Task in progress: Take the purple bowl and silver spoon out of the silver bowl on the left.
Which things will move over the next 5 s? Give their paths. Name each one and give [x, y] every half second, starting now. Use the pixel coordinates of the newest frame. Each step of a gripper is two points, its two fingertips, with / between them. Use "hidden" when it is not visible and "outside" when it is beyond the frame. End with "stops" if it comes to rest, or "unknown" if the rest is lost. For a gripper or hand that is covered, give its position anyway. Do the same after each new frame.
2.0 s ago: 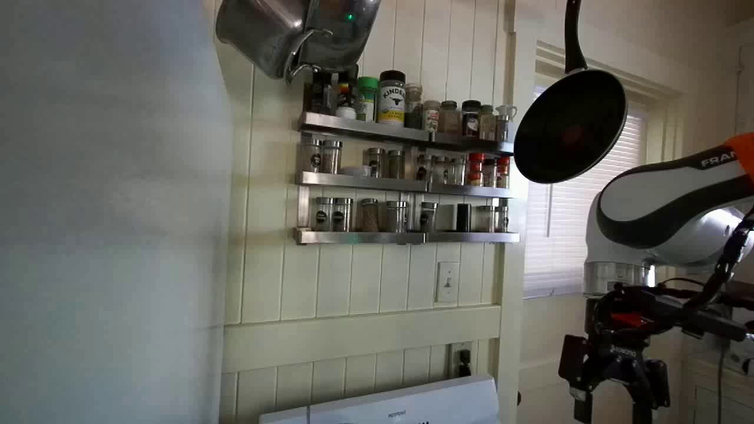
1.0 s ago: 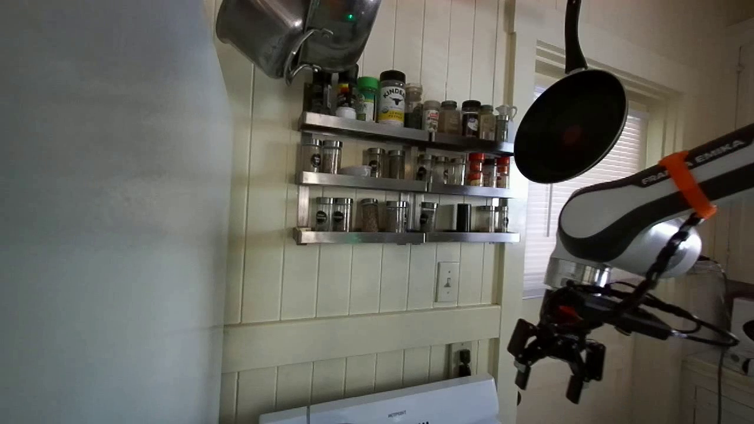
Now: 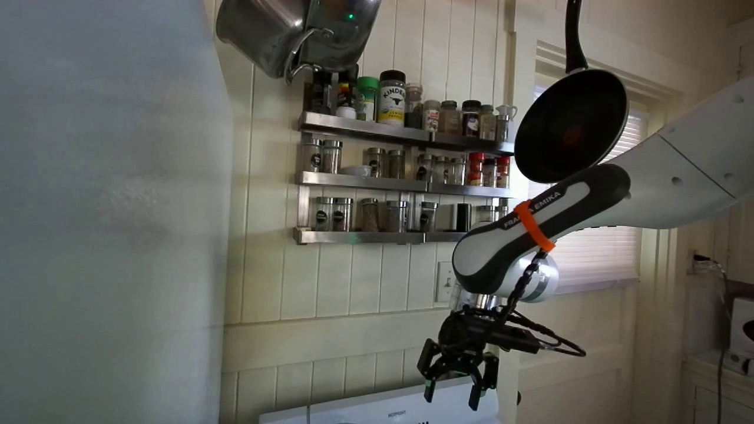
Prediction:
gripper: [472, 407]/[431, 401] [441, 410]/[406, 410] [405, 417]/[369, 421] [405, 414]/[370, 418] [405, 414]/[370, 418] [405, 414]/[370, 418] [405, 414]/[369, 417] [379, 422]/[336, 419] outside outside outside

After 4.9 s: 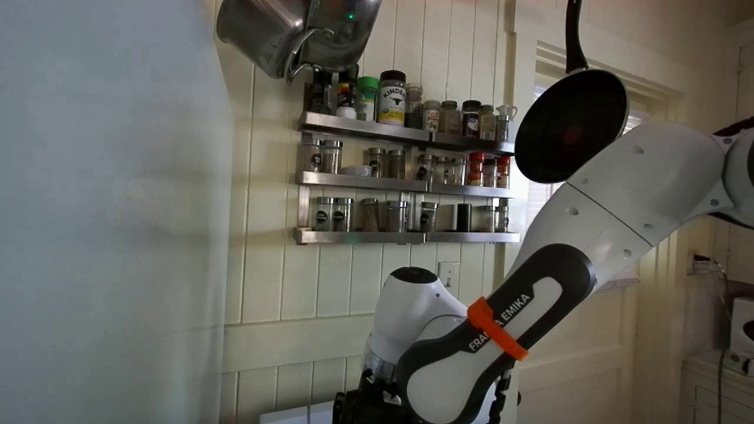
silver spoon: [309, 418] [273, 420] [277, 420] [283, 420] stops

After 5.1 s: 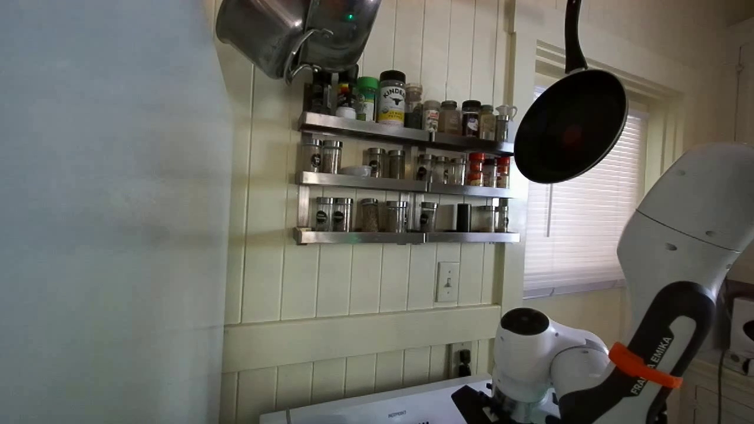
gripper: outside outside outside/[493, 422] outside/[465, 403] [500, 421]/[455, 389] outside/[397, 410] outside [406, 365]/[362, 359] [359, 405]/[316, 401] outside [380, 403]/[342, 400]

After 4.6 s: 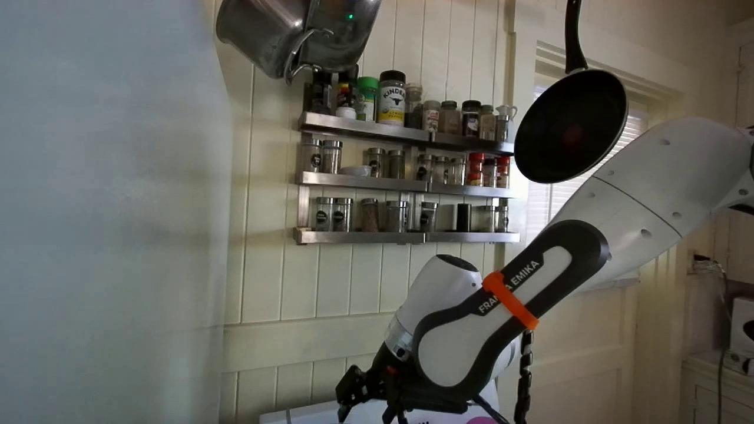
silver spoon: [289, 419] [289, 419] [289, 419] [289, 419] [289, 419] [288, 419] [286, 419] [282, 419] [291, 413] [333, 402] [383, 395]
gripper: [383, 421]/[342, 418] [376, 403]/[337, 401] [364, 409]/[325, 413] outside outside outside outside outside outside [328, 398]/[327, 399] [394, 406]/[392, 408]

